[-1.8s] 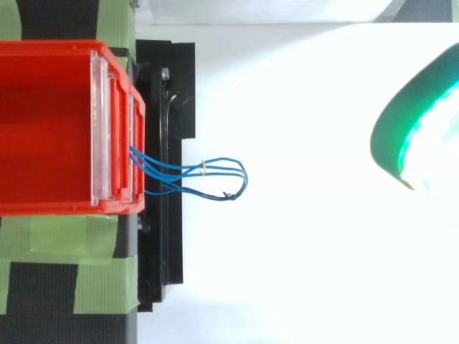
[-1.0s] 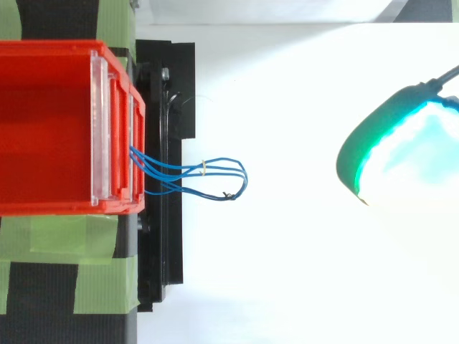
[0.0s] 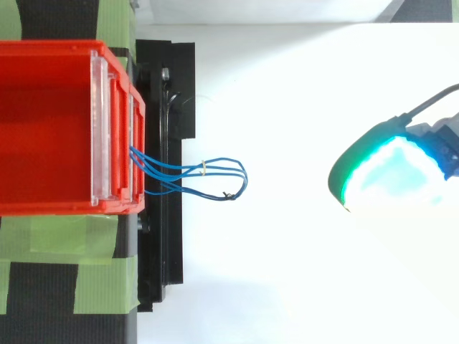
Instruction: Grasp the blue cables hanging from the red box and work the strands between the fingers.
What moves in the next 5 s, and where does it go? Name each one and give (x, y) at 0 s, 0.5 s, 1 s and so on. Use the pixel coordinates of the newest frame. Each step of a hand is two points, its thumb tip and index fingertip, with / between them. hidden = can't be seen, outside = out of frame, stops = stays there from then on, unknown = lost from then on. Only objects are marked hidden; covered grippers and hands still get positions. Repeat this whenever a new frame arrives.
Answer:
robot hand: (458, 315)/(349, 203) (458, 277)/(348, 172) (458, 240)/(329, 152) (391, 221)/(258, 164) (347, 221)/(224, 161) (333, 218)/(216, 154) (301, 223)/(196, 161) (273, 236)/(175, 169) (261, 241)/(164, 168) (251, 244)/(153, 164) (245, 247)/(147, 162)

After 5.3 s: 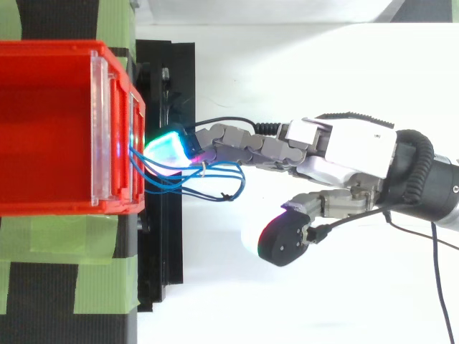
blue cable bundle: (189, 177) (189, 177) (189, 177) (189, 177) (190, 178) (192, 179) (195, 181) (200, 179) (207, 173) (209, 170) (210, 169)
robot hand: (244, 248)/(147, 163) (244, 242)/(147, 158) (243, 228)/(148, 150) (243, 226)/(149, 147) (244, 234)/(150, 151) (245, 241)/(149, 158) (246, 245)/(149, 163) (246, 243)/(150, 163) (245, 242)/(150, 163) (242, 240)/(151, 164) (242, 246)/(151, 169)

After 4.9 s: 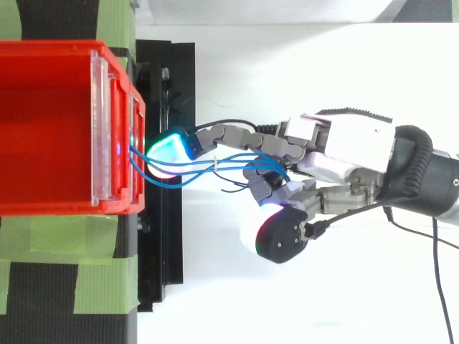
robot hand: (242, 244)/(151, 167) (242, 253)/(152, 177) (244, 249)/(165, 178) (245, 246)/(178, 179) (246, 244)/(183, 180) stops

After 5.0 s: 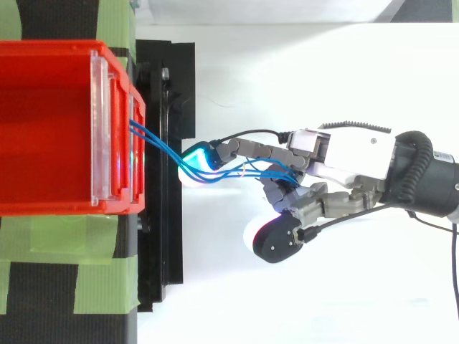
blue cable bundle: (214, 163) (214, 163) (214, 163) (214, 163) (214, 163) (214, 167) (213, 171) (214, 175) (224, 171) (232, 166) (235, 155)
robot hand: (246, 244)/(183, 180) (246, 244)/(183, 180) (246, 244)/(183, 180) (246, 244)/(183, 179) (246, 244)/(184, 181) (242, 244)/(185, 189) (239, 243)/(187, 198) (238, 244)/(189, 205) (250, 225)/(195, 187) (268, 208)/(190, 179) (267, 188)/(208, 173)

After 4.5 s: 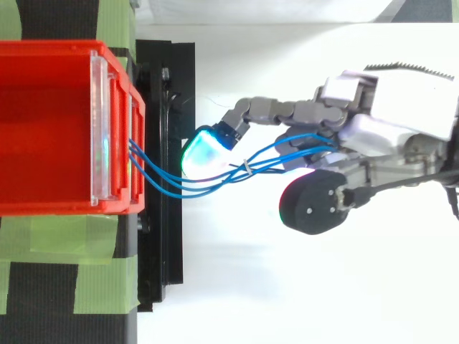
blue cable bundle: (232, 166) (235, 155) (237, 143) (239, 134) (238, 132) (237, 130) (237, 130) (238, 131) (238, 134) stops
robot hand: (268, 208)/(190, 179) (267, 188)/(208, 173) (266, 168)/(226, 166) (263, 152)/(239, 161) (250, 150)/(235, 163) (237, 148)/(231, 165) (231, 149)/(226, 160) (230, 152)/(229, 160) (232, 159)/(233, 167) (229, 150)/(223, 164) (230, 156)/(229, 167)

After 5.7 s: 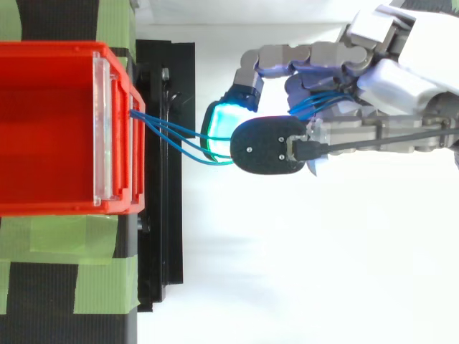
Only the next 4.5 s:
blue cable bundle: (240, 134) (240, 143) (240, 139) (240, 141) (241, 146) (241, 150) (240, 148) (240, 140) stops
robot hand: (227, 147)/(219, 160) (237, 173)/(242, 174) (232, 165)/(234, 167) (236, 171)/(238, 169) (244, 184)/(245, 174) (252, 195)/(246, 174) (240, 194)/(239, 169) (236, 183)/(235, 161) (235, 183)/(217, 169) (236, 183)/(215, 170)

